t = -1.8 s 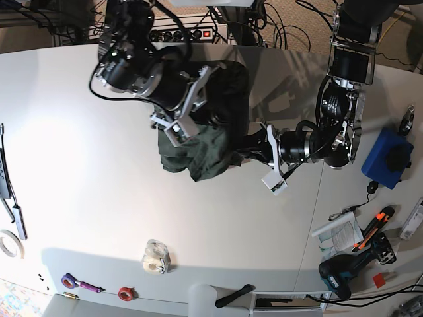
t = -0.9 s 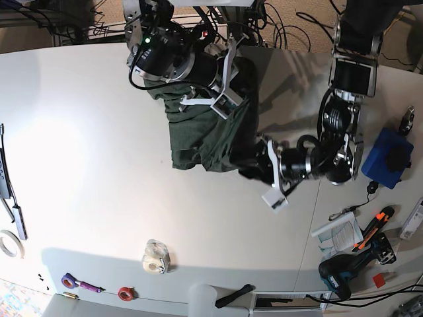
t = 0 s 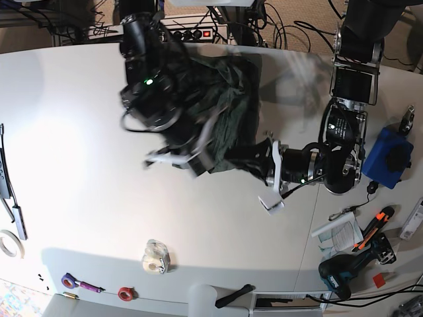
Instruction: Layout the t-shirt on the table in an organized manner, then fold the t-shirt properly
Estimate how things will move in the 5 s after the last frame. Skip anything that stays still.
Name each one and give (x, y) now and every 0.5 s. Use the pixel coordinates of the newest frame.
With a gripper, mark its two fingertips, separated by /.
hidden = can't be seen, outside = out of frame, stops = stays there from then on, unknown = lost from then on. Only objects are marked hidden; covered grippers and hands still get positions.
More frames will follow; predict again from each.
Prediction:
dark green t-shirt: (206, 110) (206, 110) (212, 112) (217, 113) (218, 114) (214, 119) (206, 123) (202, 120) stops
robot's left gripper: (229, 163)/(229, 162) (213, 107)/(213, 106) (224, 101)/(224, 100) (243, 129)/(243, 129) (239, 134)/(239, 134) (237, 131)/(236, 130) (220, 124)/(220, 123) (210, 127)/(210, 126) (180, 138)/(179, 137) (188, 141)/(188, 141) (224, 196)/(224, 196)
robot's right gripper: (212, 155)/(212, 156) (193, 162)/(192, 162) (186, 139)/(186, 140) (171, 97)/(171, 97) (176, 110)/(176, 110) (183, 131)/(183, 131) (190, 144)/(190, 145) (198, 114)/(198, 114) (179, 107)/(178, 107) (179, 105)/(179, 105) (181, 101)/(180, 101)

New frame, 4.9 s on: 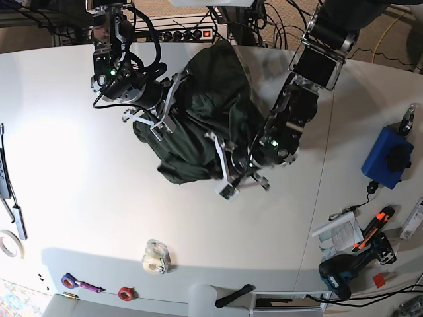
dark green t-shirt: (202, 119) (201, 119) (201, 121) (202, 123) (202, 124) (202, 124) (203, 124) (203, 125) (203, 126) (205, 126) (134, 122)
robot's left gripper: (216, 180)/(215, 180) (175, 154)/(174, 154) (164, 162)/(164, 161) (217, 199)/(217, 199) (223, 122)/(223, 122) (233, 144)/(233, 144) (265, 162)/(264, 161) (254, 174)/(254, 173) (253, 174)/(247, 168) (277, 195)/(271, 190) (283, 191)/(277, 187)
robot's right gripper: (181, 101)/(180, 101) (181, 100)/(181, 101) (181, 100)/(181, 101) (181, 100)/(181, 100) (181, 100)/(181, 100) (181, 100)/(181, 100) (181, 100)/(181, 100) (179, 102)/(179, 102) (193, 157)/(186, 163) (194, 127)/(193, 127) (102, 128)/(102, 128)

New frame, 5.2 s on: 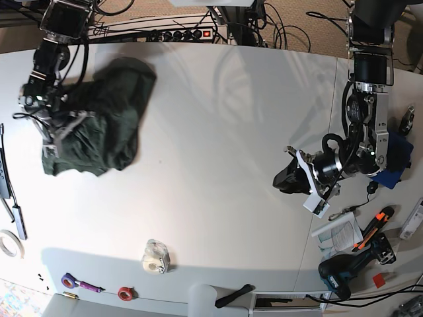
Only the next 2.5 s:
dark green t-shirt: (98, 120) (73, 110) (65, 107) stops
robot's left gripper: (283, 191)/(277, 187) (283, 191)/(277, 187) (277, 196)/(272, 192) (296, 209)/(296, 208) (360, 62)/(360, 62) outside
robot's right gripper: (76, 118)/(76, 118) (46, 106)/(46, 106) (41, 124)/(41, 124) (31, 150)/(30, 151) (51, 40)/(50, 40) outside

